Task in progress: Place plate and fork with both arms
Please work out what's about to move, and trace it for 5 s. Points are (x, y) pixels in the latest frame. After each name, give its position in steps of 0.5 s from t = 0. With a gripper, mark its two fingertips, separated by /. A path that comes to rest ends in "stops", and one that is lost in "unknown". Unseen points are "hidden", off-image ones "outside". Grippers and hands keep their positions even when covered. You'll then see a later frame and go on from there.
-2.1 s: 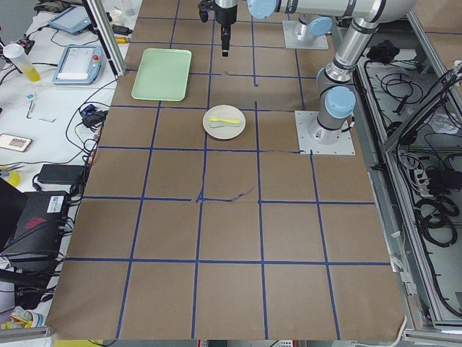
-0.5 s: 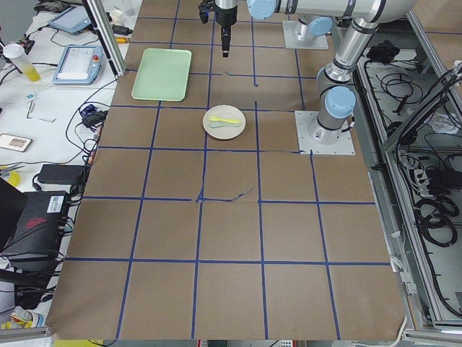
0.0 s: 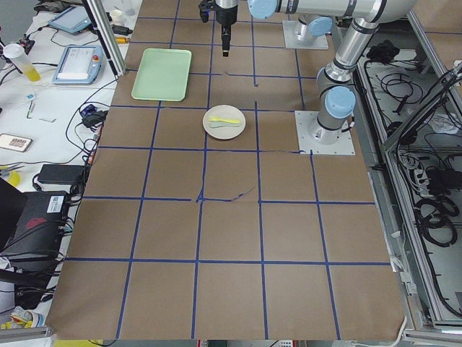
white round plate: (224, 122) (224, 122) (224, 122) (224, 122) (224, 122) (224, 122) (224, 122) (224, 122) (219, 118) (212, 111) (197, 100)
yellow plastic fork: (224, 120) (224, 120) (224, 120) (224, 120) (224, 120) (224, 120) (224, 120) (224, 120) (219, 116) (212, 109) hidden
pale green spoon: (224, 125) (224, 125) (224, 125) (224, 125) (224, 125) (224, 125) (224, 125) (224, 125) (220, 121) (213, 114) hidden
robot's left gripper: (225, 57)/(225, 43) (225, 57)/(225, 43) (225, 58)/(225, 43) (225, 71)/(225, 57) (223, 118)/(222, 102) (223, 141)/(222, 126) (226, 144)/(225, 134) (226, 141)/(226, 138) (224, 140)/(224, 138) (216, 130)/(216, 130) (202, 117)/(202, 116)

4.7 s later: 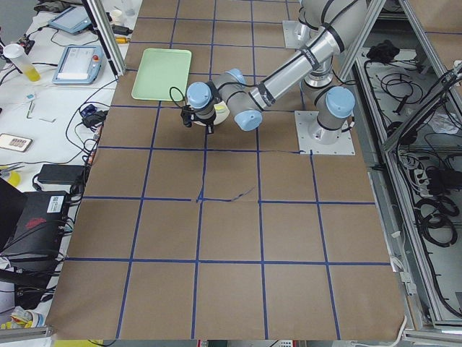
white round plate: (210, 109) (192, 95) (175, 82) hidden hidden hidden hidden (165, 72) stops
yellow plastic fork: (210, 107) hidden hidden hidden hidden hidden hidden hidden (166, 71) stops
pale green spoon: (211, 112) hidden hidden hidden hidden hidden hidden hidden (167, 74) stops
robot's left gripper: (212, 126)/(211, 125) (196, 112)/(196, 111) (176, 98)/(176, 97) (164, 88)/(164, 87) (165, 85)/(165, 84) (164, 85)/(164, 84) (164, 85)/(164, 84) (166, 88)/(167, 75) (182, 87)/(184, 71) (204, 65)/(204, 49) (224, 61)/(222, 46)

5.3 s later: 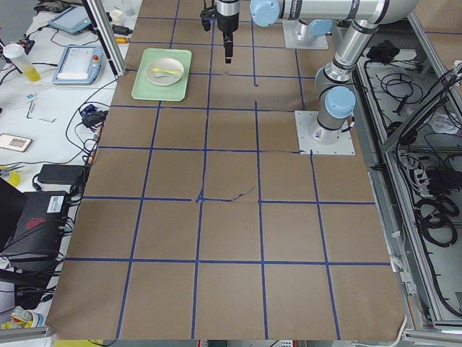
robot's right gripper: outside (211, 2)/outside (185, 22)/(185, 11) (171, 50)/(174, 40) (165, 64)/(169, 55) (168, 69)/(170, 62) (171, 71)/(172, 65) (171, 72)/(172, 67) (171, 72)/(172, 68) (171, 71)/(172, 69) (169, 64)/(169, 61)

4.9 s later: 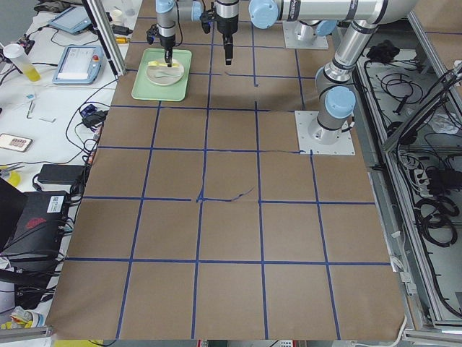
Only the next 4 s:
yellow plastic fork: (163, 64) (164, 61) (165, 57) stops
robot's left gripper: (228, 65)/(226, 51) (228, 66)/(226, 52) (228, 66)/(226, 52) (228, 67)/(226, 52) (228, 67)/(226, 52) (228, 66)/(226, 52) (228, 67)/(227, 52) (227, 64)/(225, 50) (219, 53)/(219, 39)
robot's right gripper: (169, 65)/(170, 63) (166, 53)/(166, 51) (170, 55)/(170, 52) (173, 57)/(173, 54) (176, 47)/(176, 40) (205, 22)/(204, 12) (226, 4)/outside outside outside

